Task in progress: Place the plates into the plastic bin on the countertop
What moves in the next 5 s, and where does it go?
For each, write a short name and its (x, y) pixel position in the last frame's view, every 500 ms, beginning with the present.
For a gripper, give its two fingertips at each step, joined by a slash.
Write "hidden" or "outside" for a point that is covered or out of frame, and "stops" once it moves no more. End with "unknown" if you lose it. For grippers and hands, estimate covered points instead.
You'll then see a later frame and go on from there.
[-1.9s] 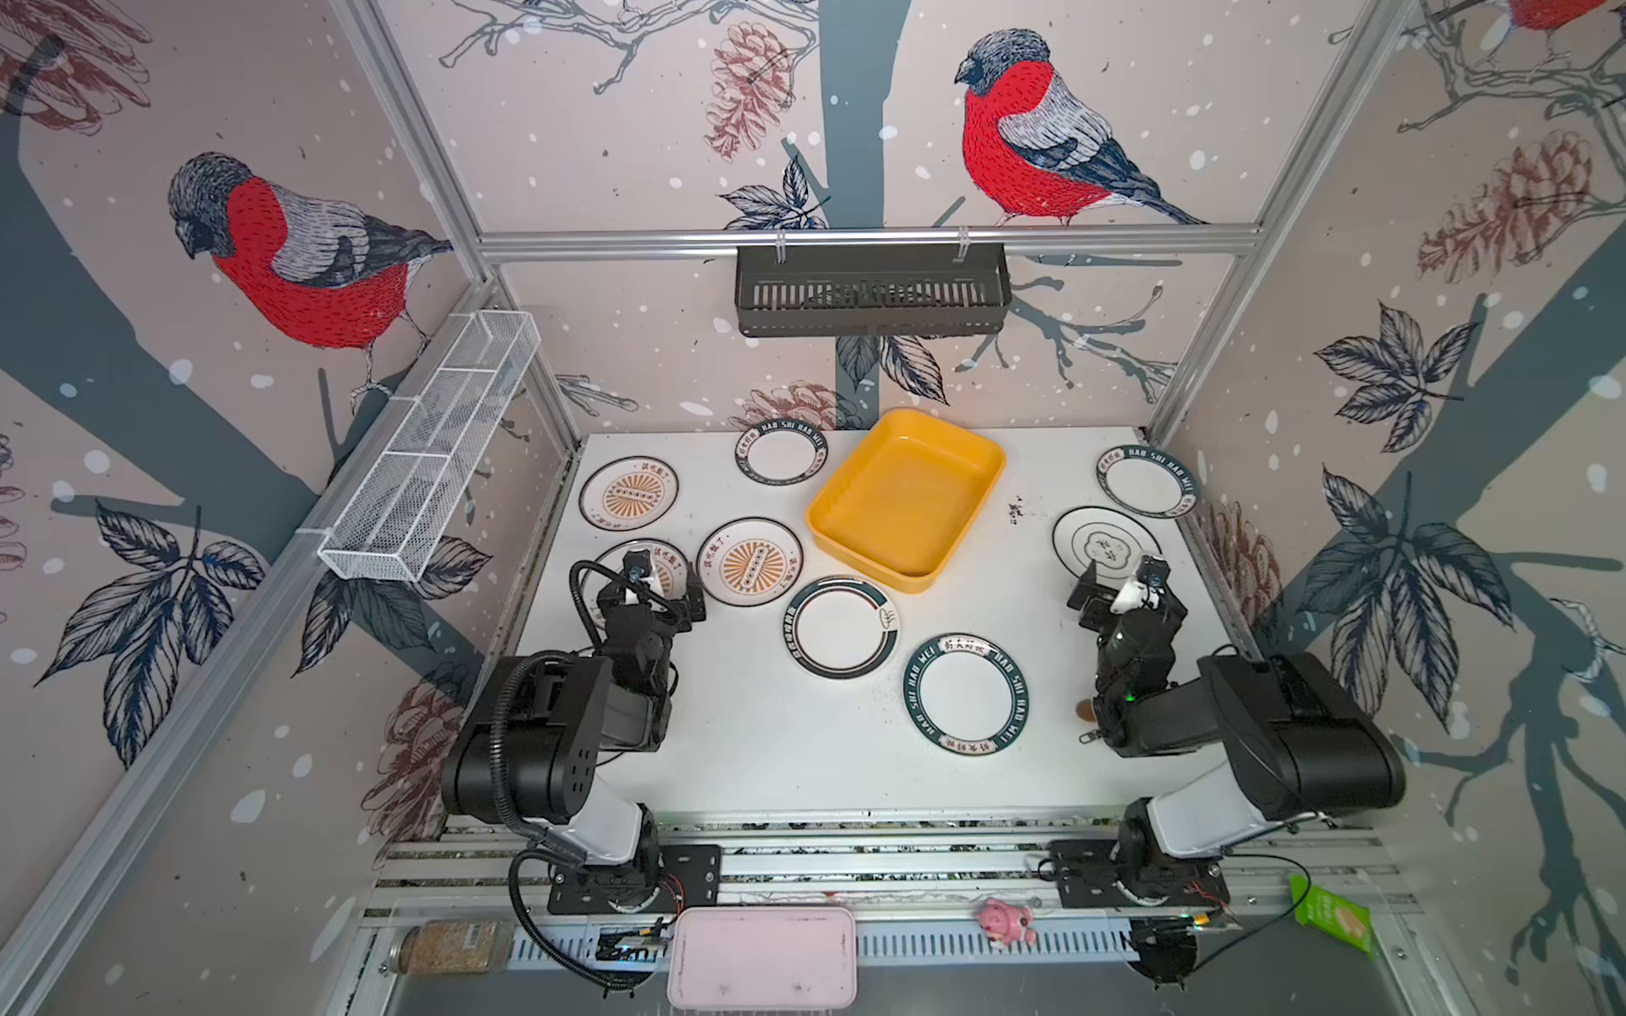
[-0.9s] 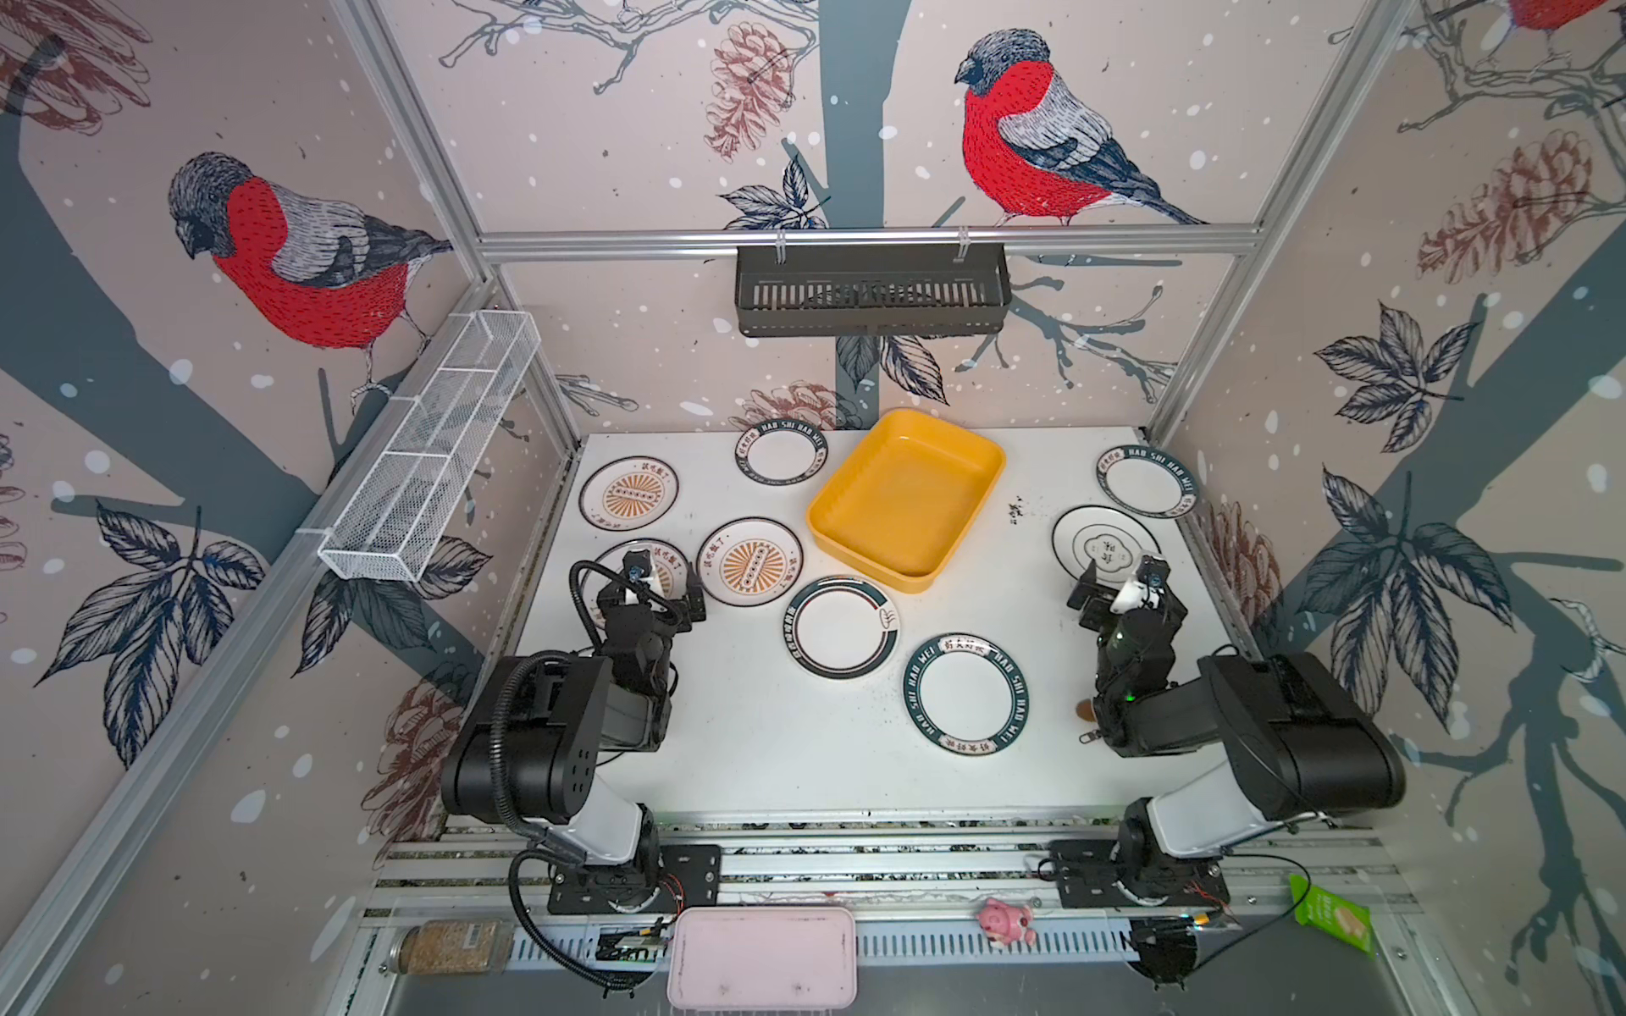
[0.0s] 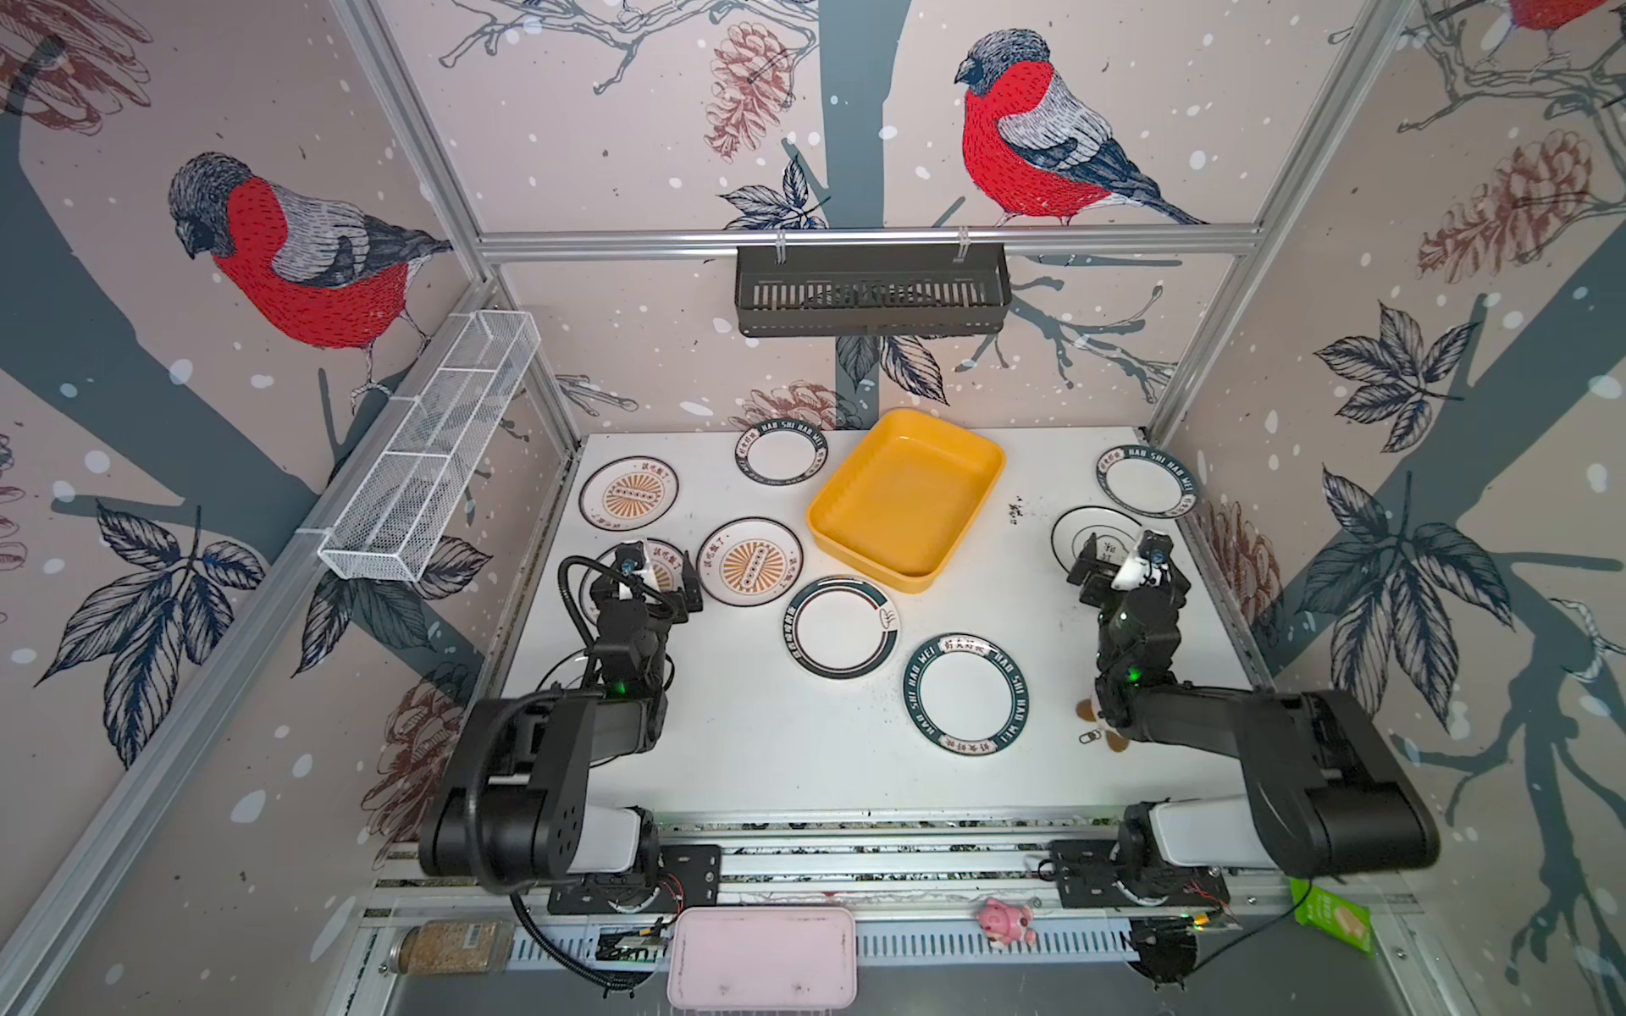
white plate with thin black rim: (1105, 549) (1105, 549) (1105, 549) (1105, 549) (1105, 549) (1105, 549) (1105, 549) (1103, 546) (1105, 531) (1034, 494) (986, 470)
robot's left gripper: (620, 560)/(685, 554) (669, 460)/(726, 452) (758, 497)/(794, 489) (796, 468)/(835, 463) (932, 477)/(977, 482) (967, 501)/(1014, 506) (967, 494)/(1016, 502) (935, 487)/(982, 491) (921, 487)/(966, 481) (924, 473)/(960, 465) (932, 485)/(949, 480)
robot's right gripper: (1093, 534)/(1157, 553) (1000, 471)/(1045, 493) (886, 489)/(924, 501) (1034, 467)/(1060, 506) (1130, 535)/(1146, 584) (1121, 569)/(1131, 617) (1125, 565)/(1124, 596) (1120, 576)/(1120, 583) (1125, 565)/(1125, 566) (1051, 520)/(1052, 521) (1019, 504)/(1019, 505)

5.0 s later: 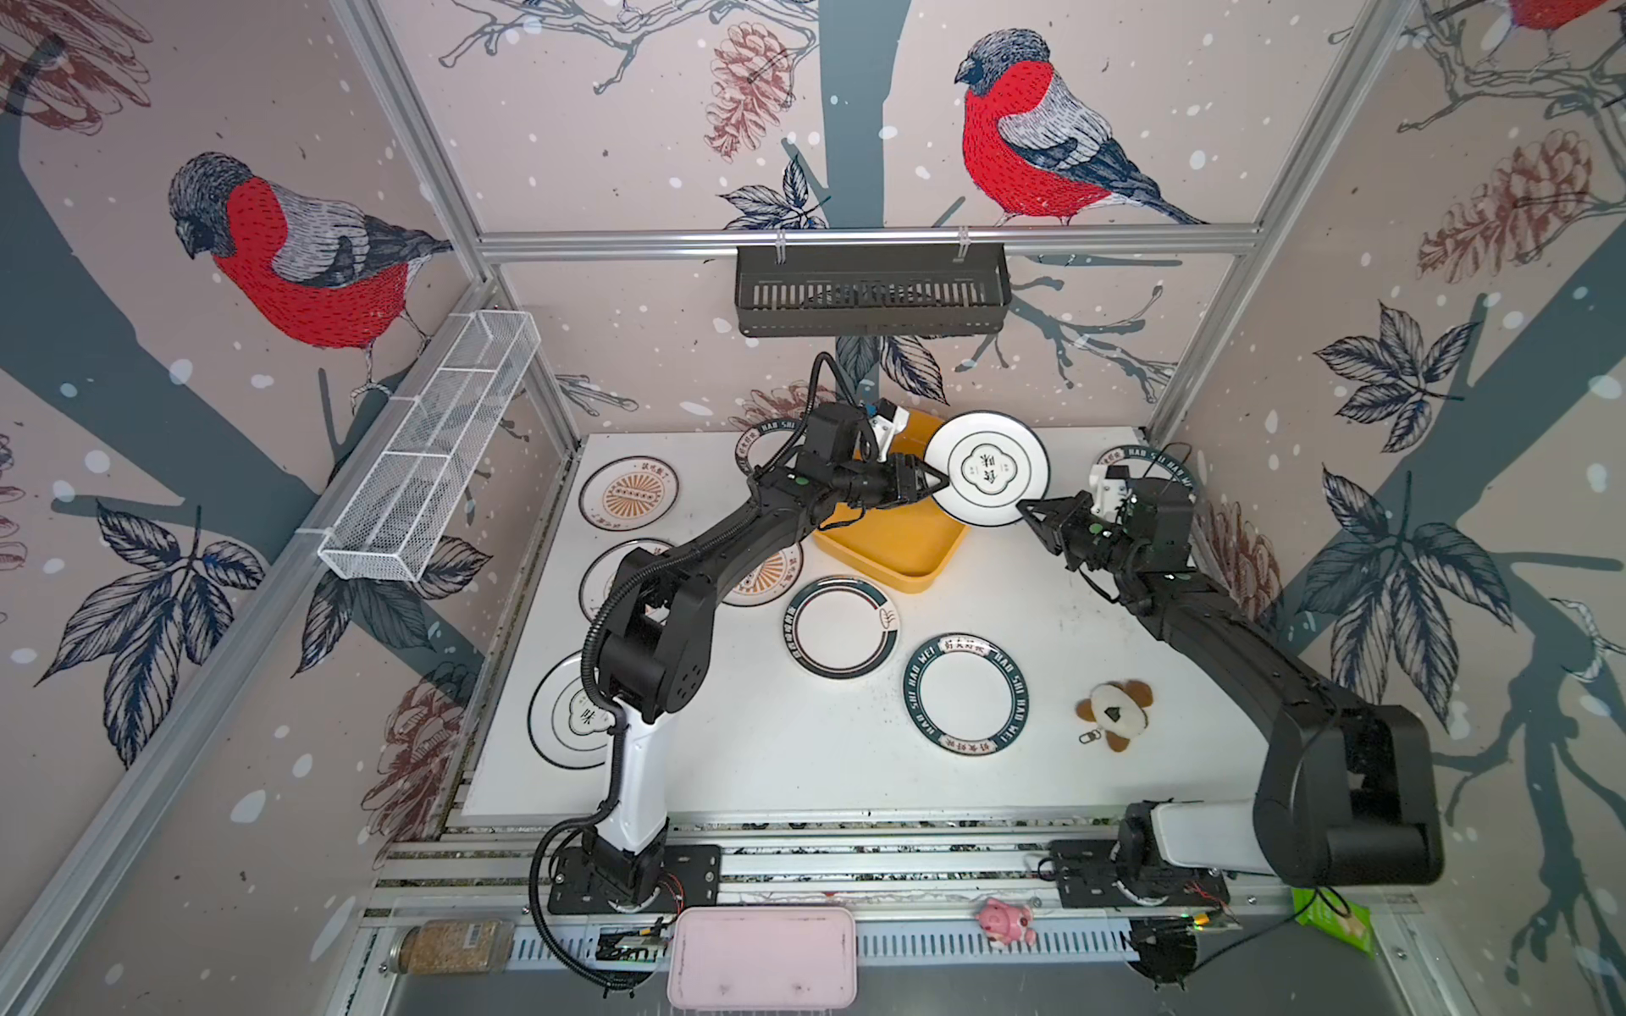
white plate with thin black rim: (986, 470) (978, 470) (920, 460) (908, 472) (900, 484) stops
robot's left gripper: (932, 485)/(949, 480) (930, 484)/(932, 483) (883, 481)/(885, 479) (876, 490)/(878, 488) (876, 505)/(880, 497) (872, 511)/(893, 484) (864, 523)/(898, 491) (870, 472)/(920, 455) (885, 471)/(933, 465) (898, 471)/(943, 466) (901, 470)/(945, 463)
robot's right gripper: (1019, 504)/(1019, 505) (1013, 504)/(1016, 512) (1067, 473)/(1078, 500) (1108, 474)/(1123, 504) (1126, 483)/(1144, 517) (1147, 496)/(1164, 533) (1119, 500)/(1146, 534) (1015, 561)/(1057, 583) (981, 651)/(1022, 672) (978, 679)/(1009, 695) (999, 690)/(1008, 696)

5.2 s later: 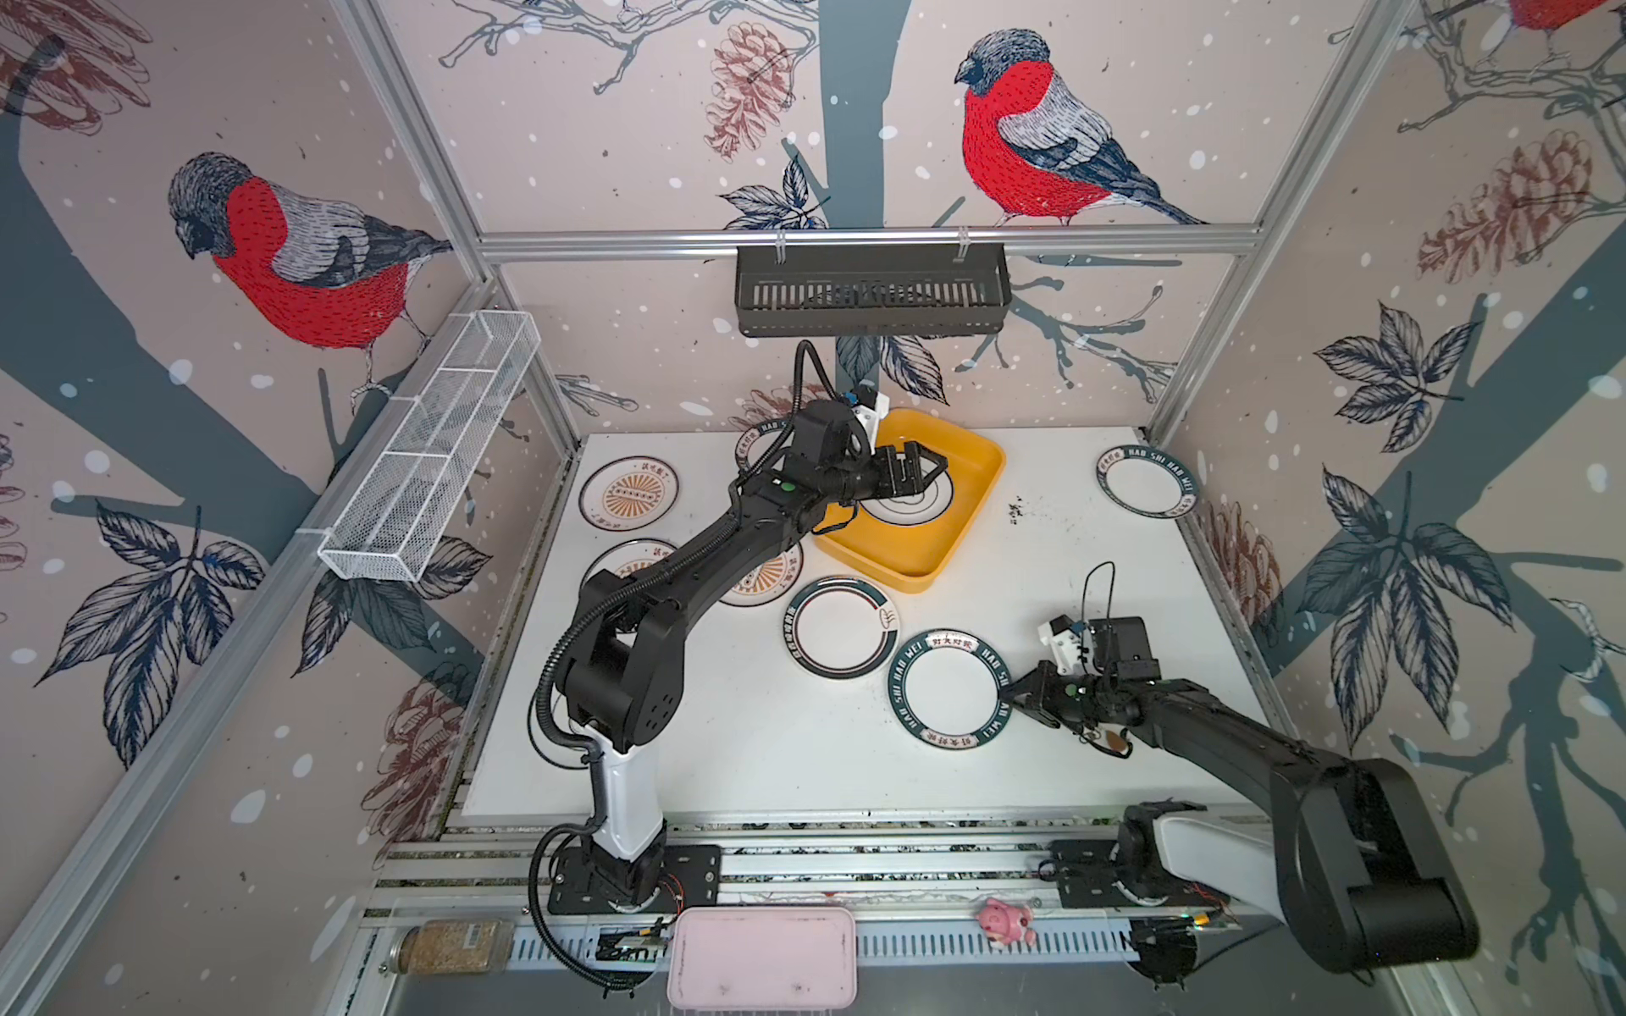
plate with green lettered rim: (950, 688) (1011, 618) (1049, 511) (1031, 489) (1021, 486) (1010, 484) (973, 477) (924, 468) (906, 481) stops
robot's left gripper: (902, 469)/(946, 462) (892, 456)/(935, 447) (927, 481)/(964, 477) (950, 494)/(971, 492) (949, 487)/(965, 484) (961, 482)/(964, 481) (924, 466)/(927, 465) (888, 469)/(891, 467) (876, 486)/(878, 484) (871, 493)/(883, 478) (872, 502)/(900, 477)
robot's right gripper: (999, 691)/(1001, 693) (1062, 624)/(1063, 625) (1094, 541)/(1095, 542) (1072, 519)/(1073, 520) (1078, 513)/(1079, 514) (1055, 514)/(1055, 515) (1049, 489)/(1063, 512) (1073, 474)/(1099, 505) (1093, 472)/(1122, 505) (1092, 471)/(1122, 506) (1084, 480)/(1111, 517)

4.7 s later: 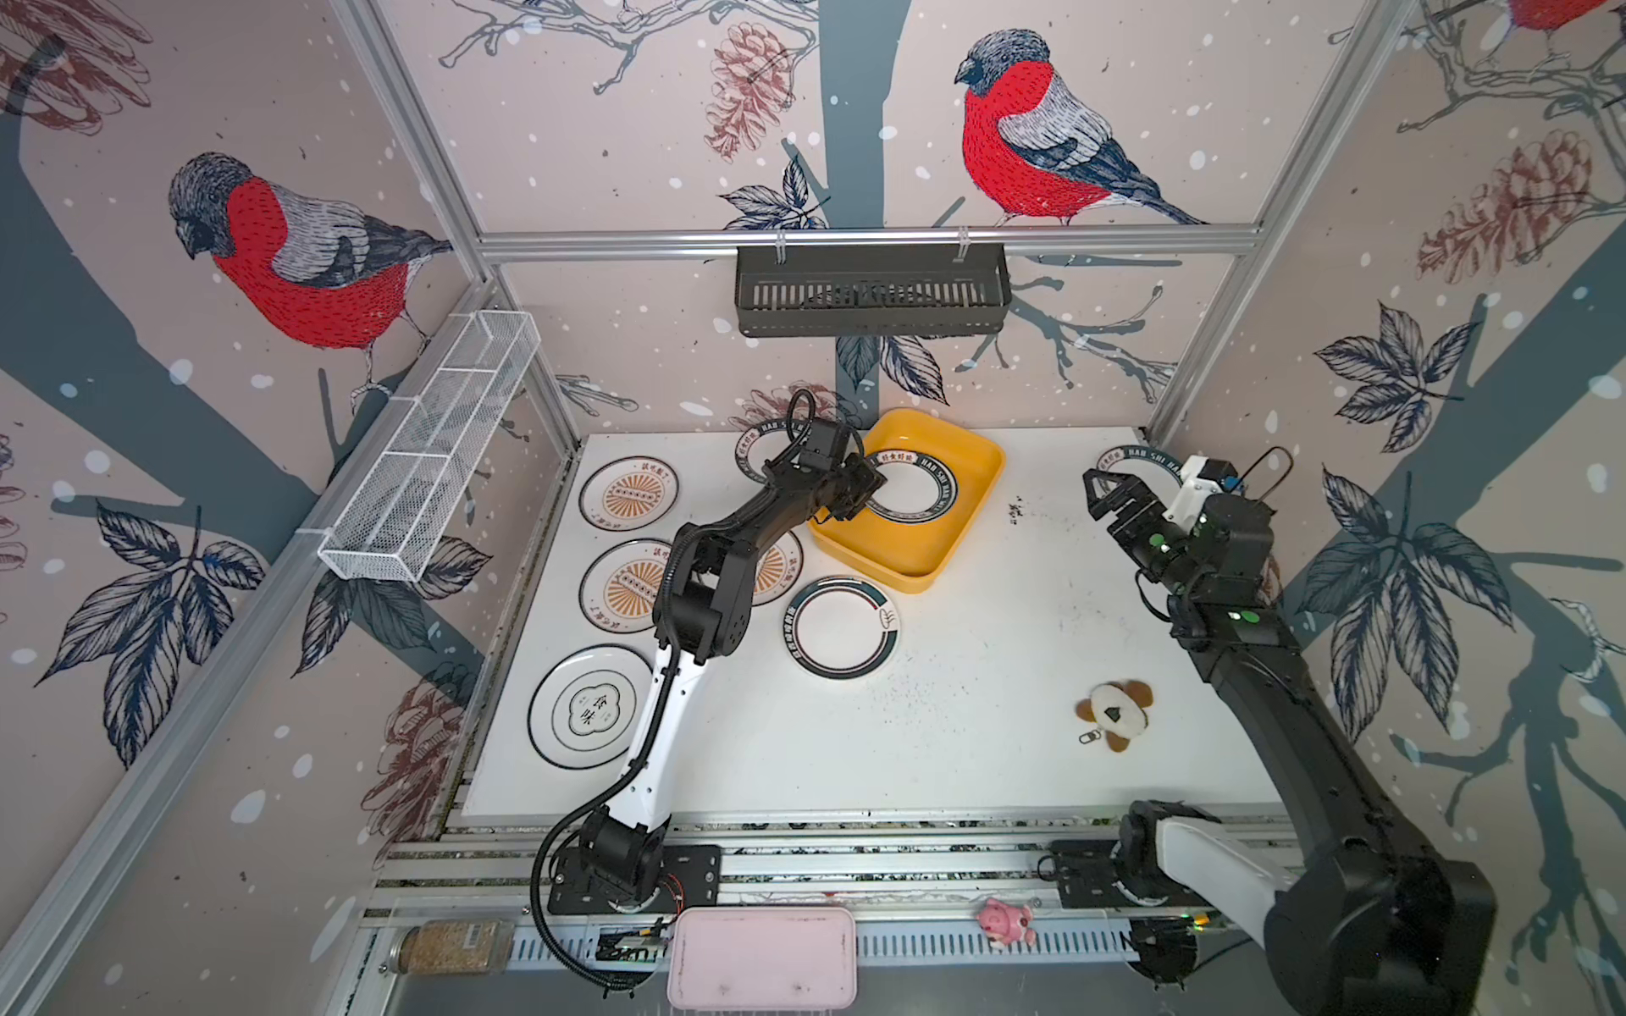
plate with green lettered rim: (1146, 480) (1146, 480) (1146, 480) (1146, 480) (1146, 480) (1145, 479) (1144, 476) (1113, 473) (1064, 464) (1004, 449) (983, 458)
robot's left gripper: (870, 498)/(887, 478) (866, 504)/(902, 478) (851, 477)/(900, 460) (824, 448)/(875, 450) (792, 428)/(845, 427) (777, 428)/(826, 418) (770, 425)/(817, 411) (796, 433)/(838, 422) (826, 441)/(858, 427) (890, 467)/(920, 454) (923, 493)/(946, 483)
robot's right gripper: (1088, 474)/(1117, 508) (1086, 487)/(1109, 528) (1097, 480)/(1113, 526) (1103, 465)/(1104, 511) (1123, 474)/(1114, 512) (1138, 483)/(1128, 505) (1133, 499)/(1133, 501) (1120, 501)/(1119, 502) (1075, 500)/(1075, 501) (1023, 482)/(1023, 483) (1005, 502)/(1005, 503)

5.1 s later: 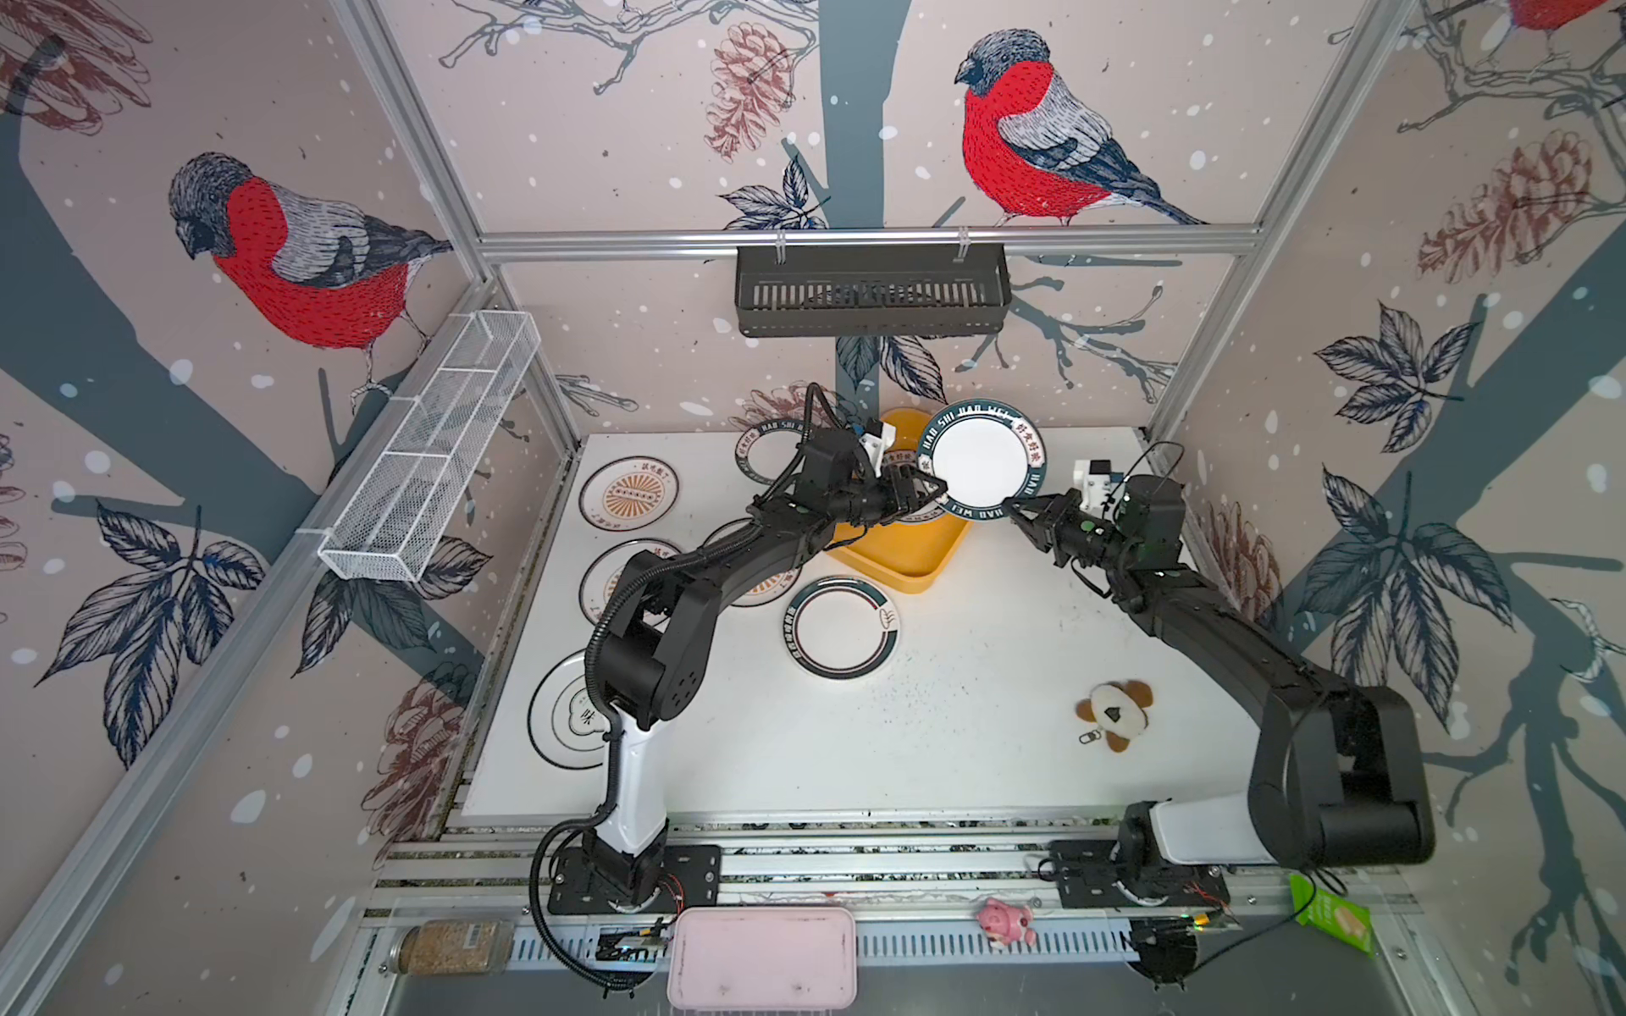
plate with green lettered rim: (981, 460) (963, 449) (945, 441) (924, 453) (912, 466) (911, 480) stops
robot's left gripper: (927, 495)/(946, 485) (934, 468)/(936, 467) (902, 457)/(903, 455) (881, 476)/(883, 473) (885, 484)/(887, 481) (885, 492)/(887, 489) (873, 495)/(893, 475) (854, 484)/(889, 459) (819, 471)/(865, 453) (784, 513)/(834, 509) (759, 575)/(810, 575)
robot's right gripper: (1004, 502)/(1004, 503) (993, 496)/(993, 498) (1001, 468)/(1002, 487) (1062, 428)/(1080, 456) (1088, 449)/(1114, 479) (1092, 451)/(1119, 484) (1095, 447)/(1122, 479) (1088, 458)/(1123, 486) (1008, 531)/(1042, 557) (921, 577)/(960, 603) (880, 615)/(911, 635)

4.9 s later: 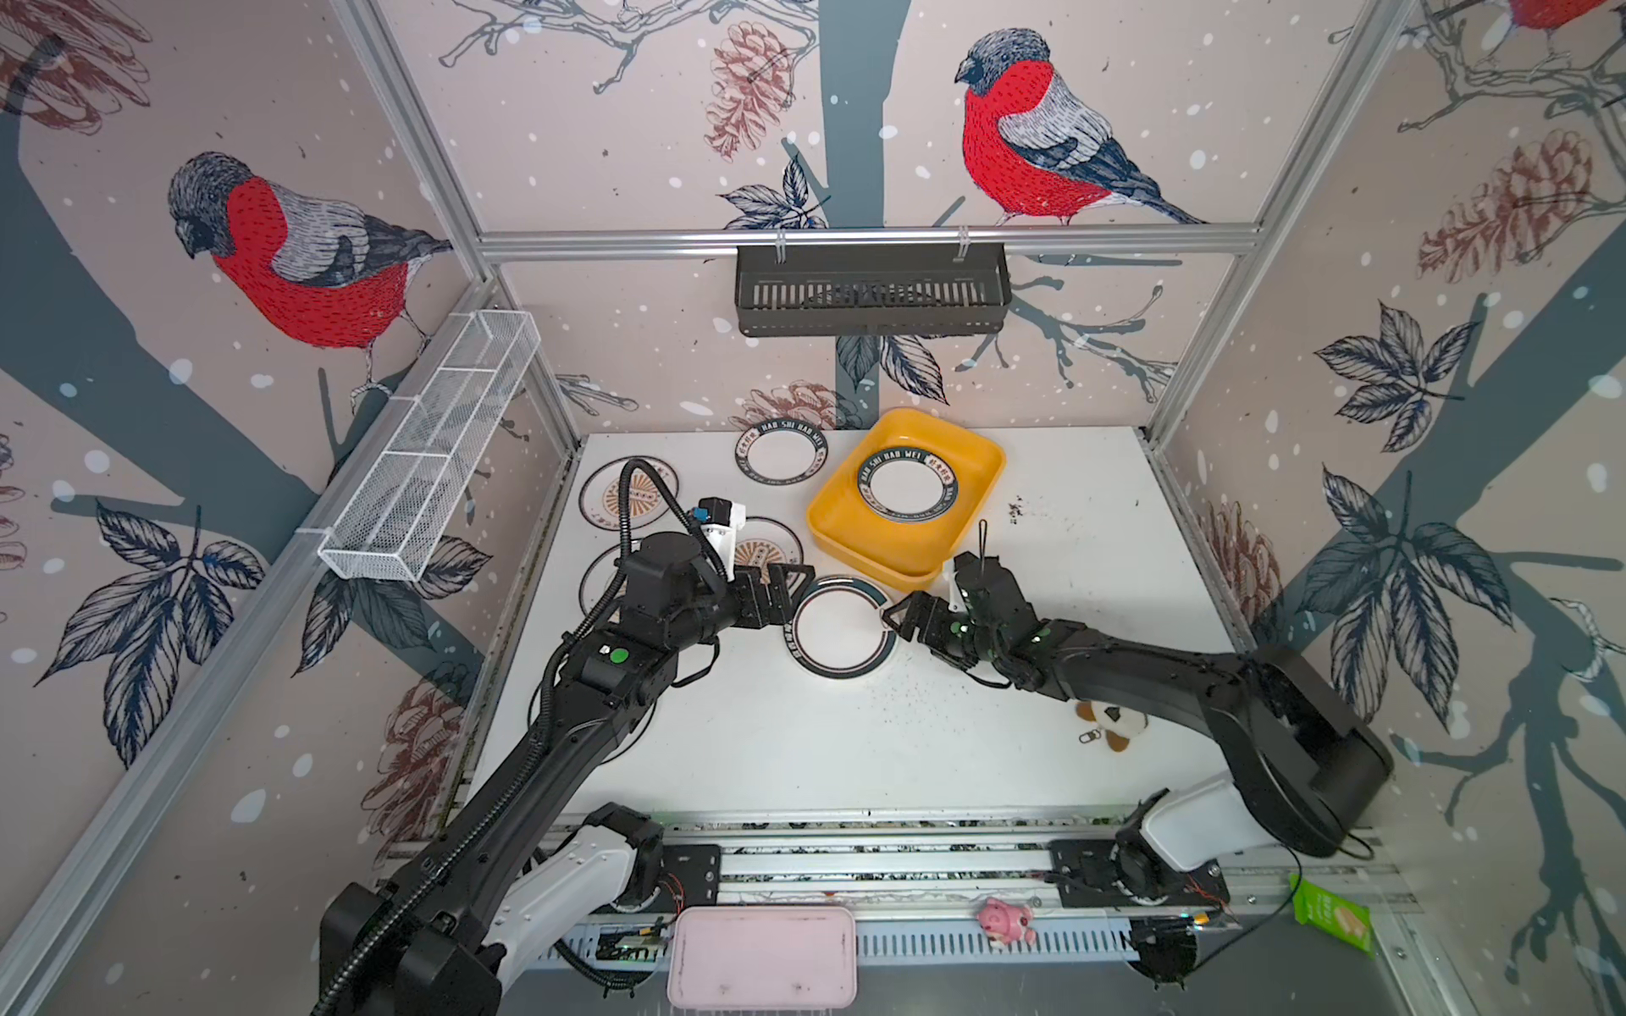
plate with dark striped rim: (841, 627) (841, 627) (836, 627) (833, 617) (868, 546) (889, 501) (902, 479) stops
robot's left gripper: (762, 570)/(812, 571) (752, 584)/(804, 587) (736, 588)/(790, 591) (722, 595)/(779, 596) (756, 562)/(810, 565) (813, 497)/(849, 492) (845, 470)/(853, 466) (855, 460)/(856, 459) (858, 457)/(860, 455) (863, 475)/(865, 474) (869, 473)/(871, 471)
robot's right gripper: (883, 611)/(915, 633) (871, 628)/(892, 642) (883, 636)/(885, 637) (882, 631)/(883, 632) (915, 558)/(916, 559) (945, 496)/(946, 497) (953, 488)/(953, 489) (957, 465)/(971, 483) (1034, 423)/(1068, 458) (1102, 394)/(1139, 434) (1097, 400)/(1132, 440)

